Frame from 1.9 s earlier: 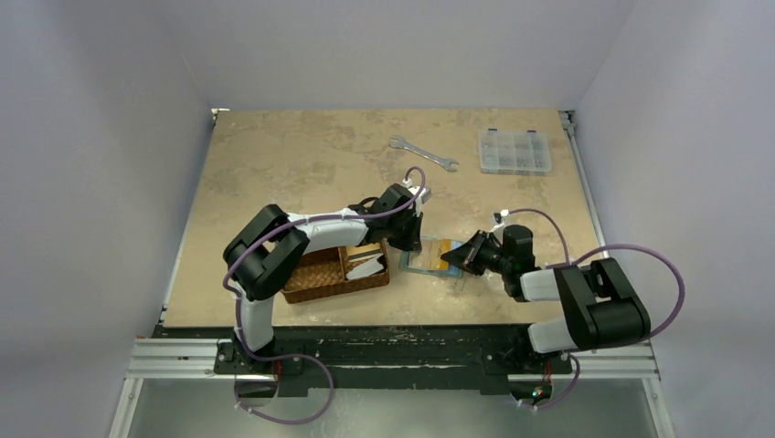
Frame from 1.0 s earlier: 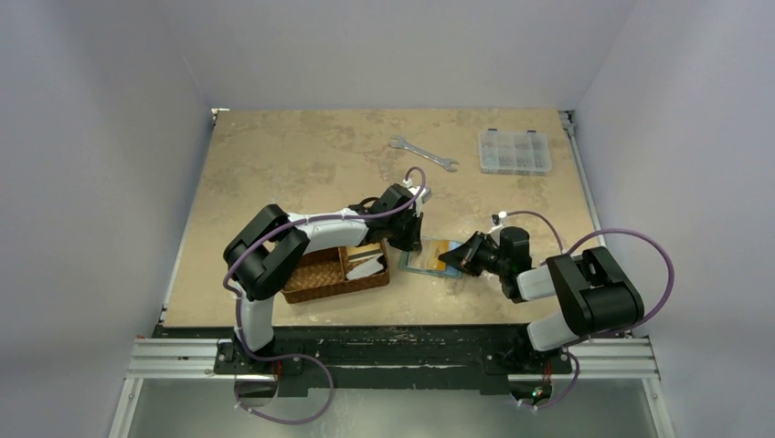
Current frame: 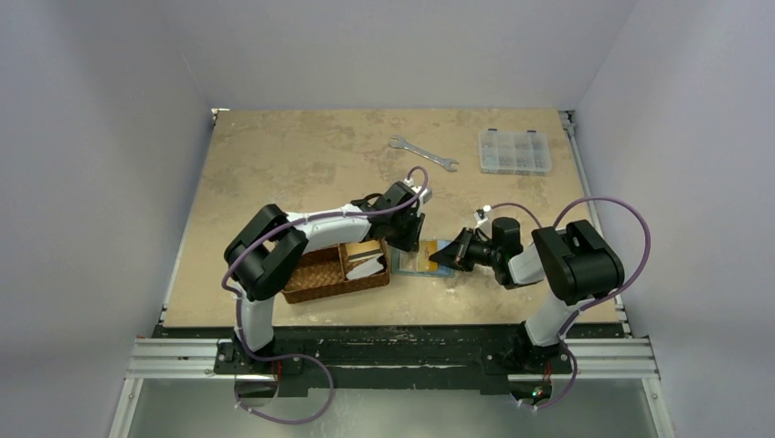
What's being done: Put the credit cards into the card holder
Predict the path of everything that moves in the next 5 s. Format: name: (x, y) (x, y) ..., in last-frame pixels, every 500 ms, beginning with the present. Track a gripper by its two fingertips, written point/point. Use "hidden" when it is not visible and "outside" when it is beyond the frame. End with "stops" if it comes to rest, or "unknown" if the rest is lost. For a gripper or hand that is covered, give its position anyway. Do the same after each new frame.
robot's left gripper: (412, 247)/(417, 249) (404, 247)/(406, 248) (418, 245)/(418, 245) (420, 244)/(422, 245) (401, 247)/(415, 253) (397, 248)/(410, 253) (408, 247)/(411, 249) stops

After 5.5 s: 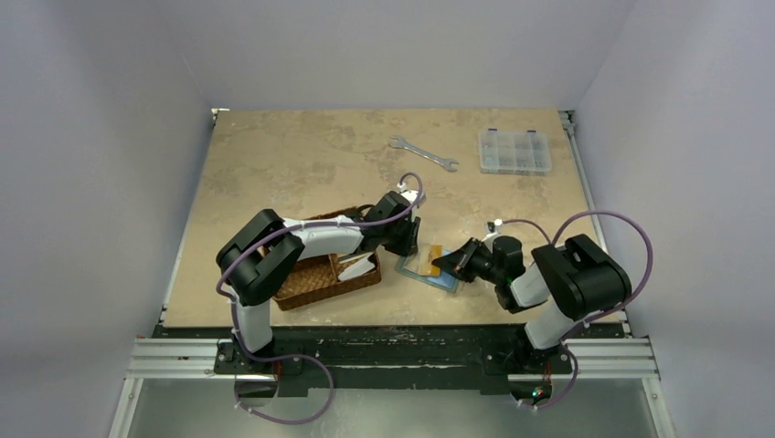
orange credit card: (430, 260) (431, 258) (433, 257) (436, 259) (439, 261) (439, 261) (436, 262) (434, 256) (435, 242) (435, 245) (435, 252)
teal card holder: (430, 266) (432, 264) (434, 262) (437, 262) (438, 264) (438, 264) (437, 265) (433, 261) (429, 248) (429, 251) (432, 255)
robot's right gripper: (435, 261)/(435, 261) (437, 258)/(437, 258) (434, 254)/(436, 255) (438, 258)/(438, 258) (445, 259)/(445, 259) (443, 261)/(443, 261) (438, 262)/(438, 262) (438, 259)/(438, 259) (440, 232)/(440, 232) (437, 243)/(437, 243) (437, 252)/(437, 252)

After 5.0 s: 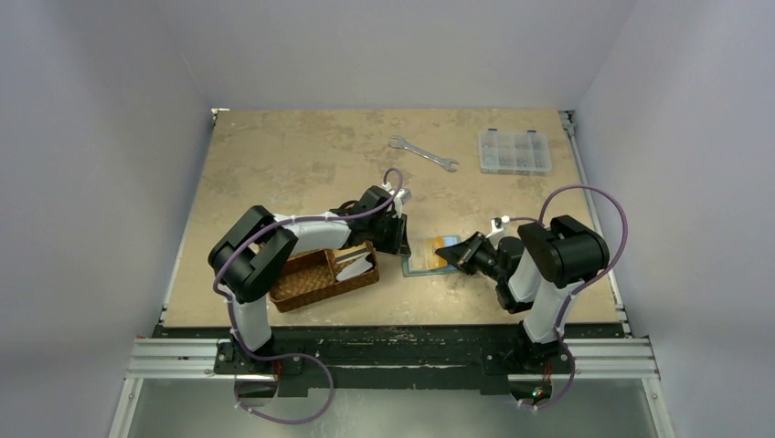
robot's left gripper: (406, 253)/(409, 253) (408, 253)/(410, 253) (409, 253)/(411, 253) (412, 252)/(413, 253) (415, 254)/(416, 254) (416, 255)/(417, 256) (416, 256)/(417, 256) (416, 253)/(417, 254) (413, 238)/(418, 239) (395, 213)/(416, 222) (346, 238)/(365, 248)
robot's right gripper: (438, 252)/(438, 252) (440, 253)/(440, 253) (437, 251)/(437, 251) (431, 246)/(436, 249) (432, 243)/(445, 251) (441, 247)/(452, 253) (437, 257)/(439, 258) (430, 255)/(438, 259) (426, 246)/(437, 250) (431, 234)/(452, 238) (430, 224)/(451, 223)

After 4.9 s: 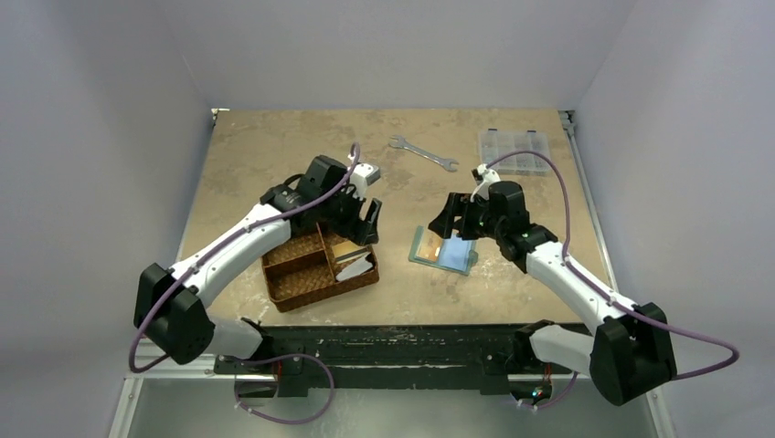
robot's left gripper: (355, 227)/(376, 239) (347, 257)/(364, 264) (354, 263)/(366, 267) (360, 264)/(365, 266) (360, 264)/(365, 266) (361, 264)/(367, 266) (363, 266)/(367, 268) (364, 265)/(369, 267) (366, 268)/(369, 269) (352, 260)/(368, 266) (347, 255)/(366, 263)

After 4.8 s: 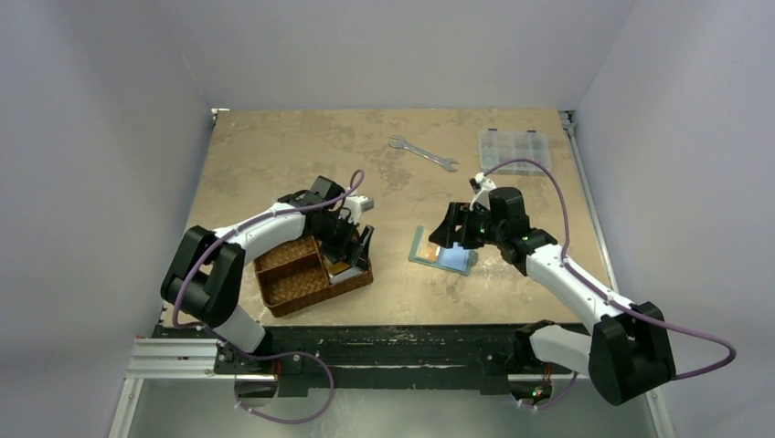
robot's left gripper: (348, 261)/(367, 270) (342, 235)/(366, 243) (346, 246)/(360, 251) (350, 265)/(363, 270) (354, 271)/(365, 274) (357, 272)/(362, 274) (356, 271)/(362, 273) (358, 271)/(360, 272) (353, 231)/(353, 231) (340, 236)/(350, 240) (348, 251)/(362, 257)
robot's right gripper: (431, 237)/(449, 237) (442, 219)/(466, 219) (446, 209)/(471, 208) (447, 208)/(471, 208) (446, 209)/(470, 208) (445, 209)/(469, 208) (445, 209)/(469, 208) (446, 208)/(470, 208) (447, 209)/(471, 209) (452, 217)/(477, 218) (445, 214)/(469, 215)

